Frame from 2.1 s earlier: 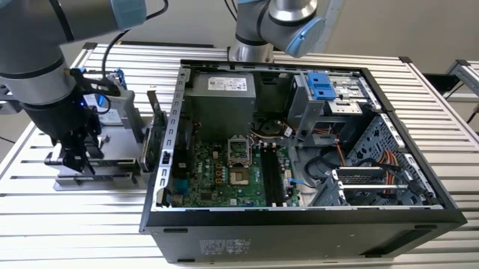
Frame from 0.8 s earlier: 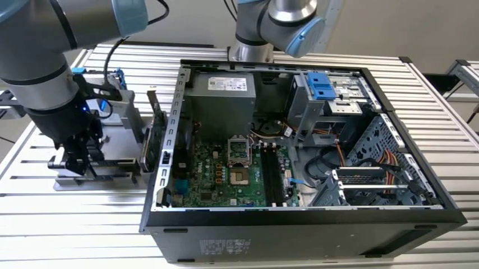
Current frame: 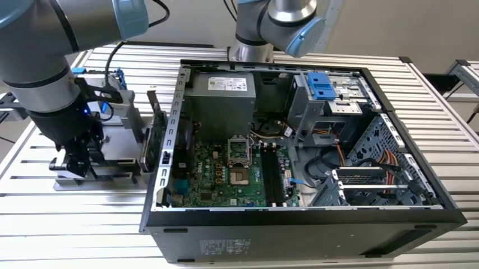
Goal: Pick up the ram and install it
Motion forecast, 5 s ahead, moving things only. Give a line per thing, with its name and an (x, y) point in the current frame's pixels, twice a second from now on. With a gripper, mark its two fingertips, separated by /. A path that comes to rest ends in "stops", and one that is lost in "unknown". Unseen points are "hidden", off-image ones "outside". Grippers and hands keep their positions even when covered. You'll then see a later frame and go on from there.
gripper: (100, 149)/(84, 185) (100, 150)/(84, 186) (100, 151)/(84, 186) (101, 151)/(85, 186) (101, 151)/(86, 187) (100, 154)/(85, 191) (100, 156)/(85, 193) stops

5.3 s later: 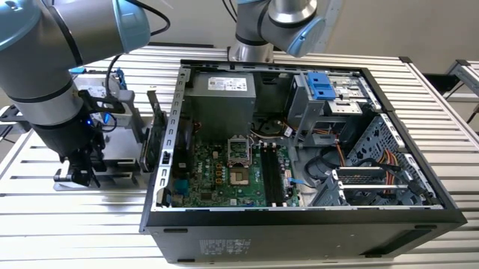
gripper: (101, 158)/(87, 194) (97, 179)/(97, 179) (97, 179)/(97, 179) (96, 179)/(96, 179) (96, 179)/(96, 179) stops

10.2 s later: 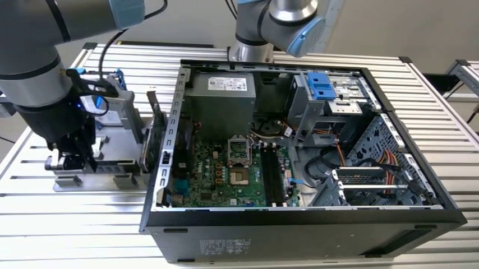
RAM stick: (88, 170) (88, 169) (87, 168) (86, 168) (85, 167) (84, 166) (84, 165) (83, 164) (82, 163) stops
gripper: (90, 170)/(90, 170) (89, 168)/(89, 168) (88, 168)/(88, 168) (87, 167)/(87, 167) (87, 165)/(87, 165) (86, 165)/(86, 165) (85, 164)/(85, 164) (85, 163)/(85, 163) (84, 162)/(84, 162) stops

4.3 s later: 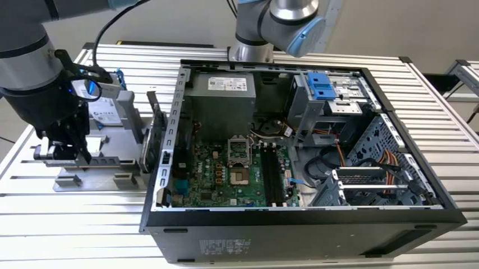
RAM stick: (82, 162) (81, 161) (80, 159) (79, 158) (78, 157) (77, 156) (76, 155) stops
gripper: (83, 161)/(83, 161) (82, 160)/(82, 160) (82, 159)/(82, 159) (81, 157)/(81, 157) (80, 156)/(80, 156) (79, 155)/(79, 155) (79, 155)/(79, 155) (78, 154)/(78, 154) stops

